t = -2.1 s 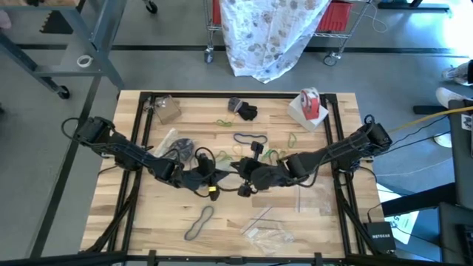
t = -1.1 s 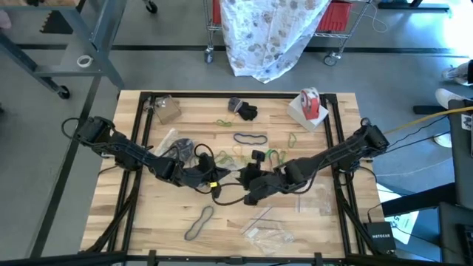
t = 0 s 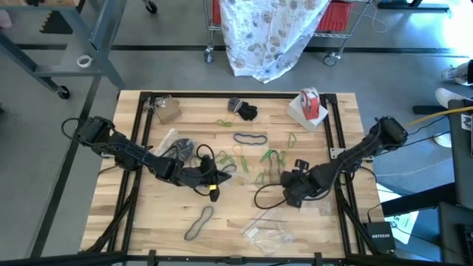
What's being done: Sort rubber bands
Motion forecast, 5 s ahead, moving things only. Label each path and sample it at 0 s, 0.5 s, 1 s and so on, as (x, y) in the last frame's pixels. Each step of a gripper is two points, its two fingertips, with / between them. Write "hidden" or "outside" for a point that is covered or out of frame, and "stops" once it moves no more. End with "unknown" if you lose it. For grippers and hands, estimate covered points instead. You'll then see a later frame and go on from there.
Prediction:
robot's right gripper: (288, 187)/(289, 180) (283, 185)/(284, 178) (281, 182)/(282, 175) (283, 184)/(283, 184) (279, 199)/(279, 199) (257, 201)/(257, 201) (235, 183)/(235, 183) (232, 174)/(232, 174) (237, 174)/(237, 174) (250, 173)/(250, 165) (289, 160)/(291, 155)

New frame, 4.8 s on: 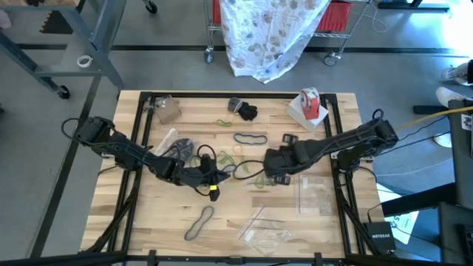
robot's right gripper: (278, 161)/(279, 155) (291, 159)/(294, 155) (288, 157)/(291, 154) (289, 157)/(289, 157) (272, 158)/(272, 158) (255, 155)/(255, 155) (239, 164)/(239, 164) (240, 158)/(240, 158) (238, 159)/(238, 159) (241, 164)/(241, 164) (239, 169)/(239, 169)

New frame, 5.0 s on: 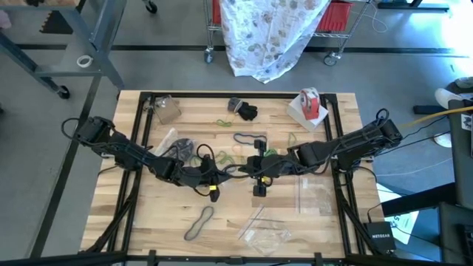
robot's right gripper: (239, 169)/(239, 169) (239, 170)/(239, 170) (243, 176)/(244, 167) (272, 169)/(274, 160) (295, 158)/(299, 151) (283, 158)/(285, 151) (281, 159)/(281, 153) (278, 162)/(278, 158) (291, 171)/(291, 171) (280, 178)/(280, 178) (283, 170)/(287, 163)

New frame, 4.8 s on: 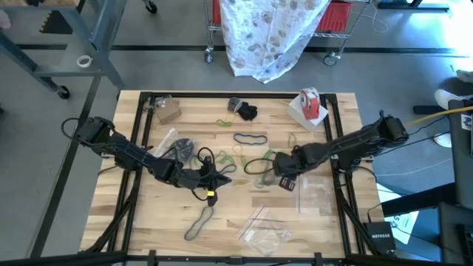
clear zip bag: (236, 182) (236, 182) (236, 181) (236, 181) (236, 180) (236, 179) (236, 177) (235, 177) (230, 174) (220, 168) (211, 164)
yellow rubber band: (239, 182) (239, 182) (239, 181) (238, 181) (237, 180) hidden hidden hidden hidden (220, 167) (211, 161)
robot's left gripper: (231, 181)/(231, 181) (231, 180)/(231, 181) (232, 180)/(232, 180) (231, 178)/(231, 178) (232, 178)/(232, 178) (232, 178)/(232, 178) (233, 175)/(233, 175) (233, 175)/(233, 175) (224, 169)/(224, 169) (211, 163)/(211, 163) (203, 157)/(203, 157)
robot's right gripper: (286, 173)/(287, 169) (284, 167)/(287, 162) (287, 173)/(287, 173) (265, 179)/(265, 179) (231, 180)/(231, 180) (230, 178)/(230, 178) (234, 173)/(234, 173) (238, 176)/(238, 173) (243, 179)/(243, 171) (243, 174)/(244, 166) (251, 169)/(254, 163)

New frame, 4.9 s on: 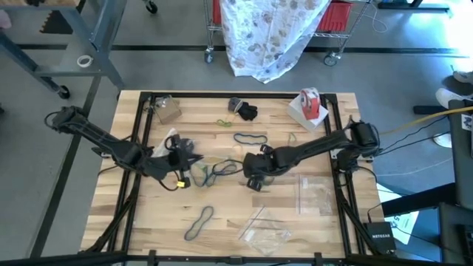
clear zip bag: (211, 165) (209, 161) (209, 163) (214, 163) (218, 164) (220, 164) (221, 164) (222, 164) (223, 163) (223, 164) (219, 166)
yellow rubber band: (211, 162) (208, 158) (208, 160) (212, 162) (217, 164) (219, 165) (220, 166) (221, 165) (222, 164) (222, 164) (218, 166)
robot's left gripper: (204, 157)/(204, 157) (200, 157)/(200, 157) (200, 160)/(200, 160) (205, 164)/(205, 164) (213, 171)/(213, 171) (216, 169)/(216, 170) (216, 168)/(216, 168) (215, 167)/(215, 167) (214, 165)/(214, 165) (217, 164)/(217, 164) (218, 164)/(218, 164)
robot's right gripper: (251, 172)/(253, 165) (250, 165)/(253, 161) (254, 165)/(254, 165) (247, 168)/(247, 168) (229, 166)/(229, 166) (224, 155)/(224, 155) (225, 158)/(225, 158) (228, 156)/(228, 156) (234, 152)/(234, 152) (231, 159)/(231, 159) (225, 164)/(225, 162)

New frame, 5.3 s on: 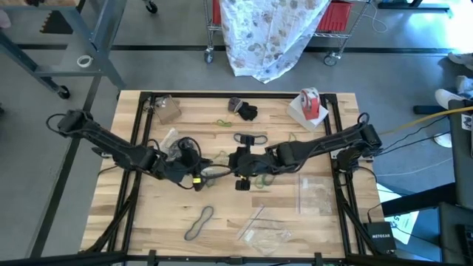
clear zip bag: (215, 166) (206, 142) (197, 125) (194, 136) (193, 142) (194, 139) (196, 140) (202, 151) (207, 161) (209, 167) (209, 167)
yellow rubber band: (214, 166) (204, 143) (196, 126) (192, 138) (190, 142) (191, 139) (193, 140) (200, 151) (205, 161) (208, 167) (209, 168)
robot's left gripper: (213, 161)/(213, 161) (189, 124)/(189, 124) (186, 124)/(186, 124) (188, 130)/(188, 130) (186, 132)/(186, 132) (186, 132)/(186, 132) (186, 132)/(186, 132) (187, 139)/(187, 139) (199, 155)/(199, 155) (205, 163)/(205, 163) (205, 163)/(205, 163)
robot's right gripper: (227, 165)/(228, 157) (236, 127)/(239, 120) (233, 123)/(237, 118) (234, 140)/(236, 135) (219, 185)/(218, 177) (216, 188)/(216, 180) (221, 185)/(221, 185) (231, 194)/(231, 194) (221, 180)/(221, 180) (212, 155)/(212, 155) (217, 156)/(217, 156)

